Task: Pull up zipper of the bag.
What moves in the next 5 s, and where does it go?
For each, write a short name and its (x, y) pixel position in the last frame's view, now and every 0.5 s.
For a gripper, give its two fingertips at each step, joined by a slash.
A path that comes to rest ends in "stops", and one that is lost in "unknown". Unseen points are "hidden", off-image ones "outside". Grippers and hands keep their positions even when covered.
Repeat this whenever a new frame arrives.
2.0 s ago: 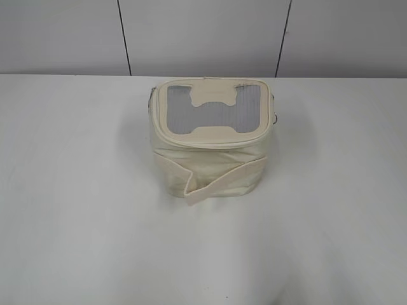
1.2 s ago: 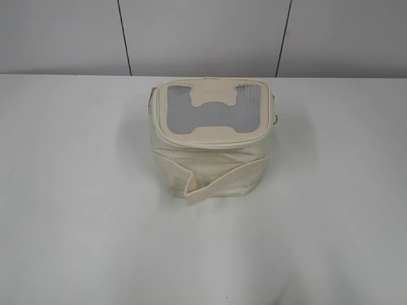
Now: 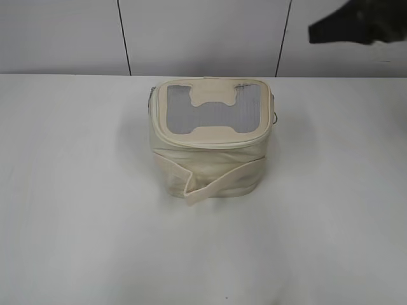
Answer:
metal ring zipper pull: (151, 100) (151, 100) (149, 102) (147, 101) (146, 101) (146, 101) (146, 101) (145, 102) (145, 104) (142, 115) (150, 146)
robot's left gripper: outside outside outside outside (36, 46)/(54, 46) (81, 58)/(91, 59) (132, 105)/(139, 118) (140, 101)/(148, 115) (145, 104)/(145, 105) (126, 112)/(126, 112) (145, 164)/(145, 164)
robot's right gripper: (309, 32)/(328, 32) (198, 51)/(208, 47) (184, 84)/(191, 81) (185, 86)/(186, 85) stops

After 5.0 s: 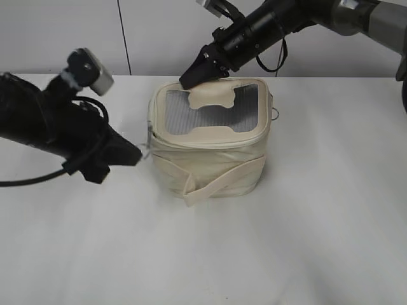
metal ring zipper pull: (146, 145) (194, 158) (202, 163) (200, 163) (201, 164) (200, 163) (201, 162) (201, 161) (202, 161) (201, 161) (198, 156)
metal ring zipper pull: (274, 110) (276, 109) (275, 108) (274, 108) (274, 108) (274, 108) (274, 108) (274, 108) (274, 109) (277, 113) (244, 131)
robot's left gripper: (138, 157)/(138, 157) (211, 184)/(211, 184) (159, 128)/(173, 141) (207, 32)/(216, 37) (231, 61)/(239, 68) (228, 75)/(236, 81) (232, 81)/(233, 82) stops
robot's right gripper: (183, 85)/(184, 85) (184, 85)/(184, 85) (247, 47)/(256, 52) (303, 84)/(310, 87) (294, 103)/(306, 102) (274, 108)/(285, 105) (278, 126)/(290, 119) (279, 113)/(289, 102) (265, 116)/(274, 106) (273, 129)/(273, 129) (289, 142)/(290, 142)

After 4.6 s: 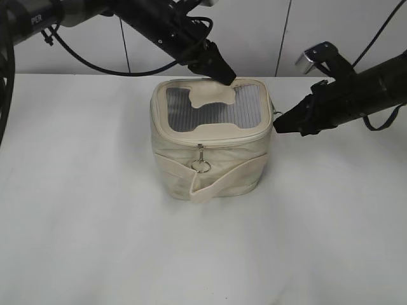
metal ring zipper pull: (201, 161) (198, 155) (194, 151) (191, 154) stops
metal ring zipper pull: (277, 114) (236, 135) (204, 151) (205, 156) stops
robot's left gripper: (232, 81)/(233, 82) (232, 79)/(232, 79) (239, 81)/(240, 81) (226, 52)/(234, 52) outside outside stops
robot's right gripper: (278, 128)/(278, 128) (285, 153)/(285, 153) (186, 173)/(186, 173) (281, 165)/(302, 166) (395, 186)/outside outside stops

